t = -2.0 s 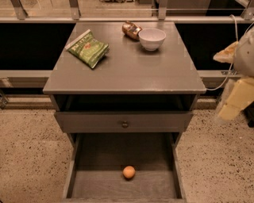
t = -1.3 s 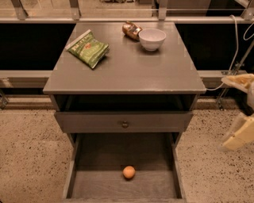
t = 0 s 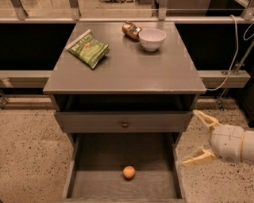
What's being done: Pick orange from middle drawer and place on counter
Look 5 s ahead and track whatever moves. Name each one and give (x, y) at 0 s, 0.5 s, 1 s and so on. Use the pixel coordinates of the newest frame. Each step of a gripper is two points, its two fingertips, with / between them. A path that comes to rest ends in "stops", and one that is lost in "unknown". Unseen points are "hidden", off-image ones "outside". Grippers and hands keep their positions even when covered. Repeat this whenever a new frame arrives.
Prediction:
robot gripper: (194, 111)/(179, 164) (182, 120)/(170, 171) (171, 128)/(162, 179) (163, 134)/(155, 184) (156, 141)/(151, 189) (148, 149)/(144, 196) (142, 152)/(138, 197) (137, 155)/(132, 189) (134, 156)/(129, 178) (131, 159)/(127, 183) (127, 163)/(124, 183)

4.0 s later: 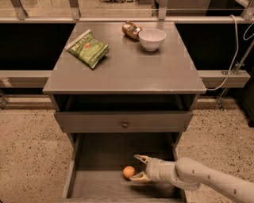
orange: (129, 172) (129, 172) (128, 173) (128, 172) (127, 170) (132, 150) (142, 115) (151, 86) (158, 74) (160, 71) (157, 73)
robot gripper: (134, 156)/(129, 178) (131, 159)/(127, 183) (127, 163)/(124, 183) (123, 164)/(121, 180) (122, 162)/(120, 176) (126, 142)/(124, 157) (136, 107)/(135, 123) (144, 77)/(144, 95) (151, 65)/(151, 81) (155, 62)/(152, 75) (153, 63)/(149, 75)

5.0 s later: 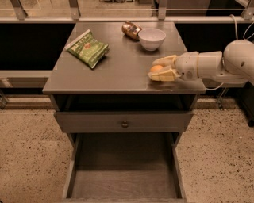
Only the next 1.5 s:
robot gripper: (153, 63)/(149, 75) (153, 62)/(148, 74) (159, 55)/(150, 80) (165, 48)/(153, 85)

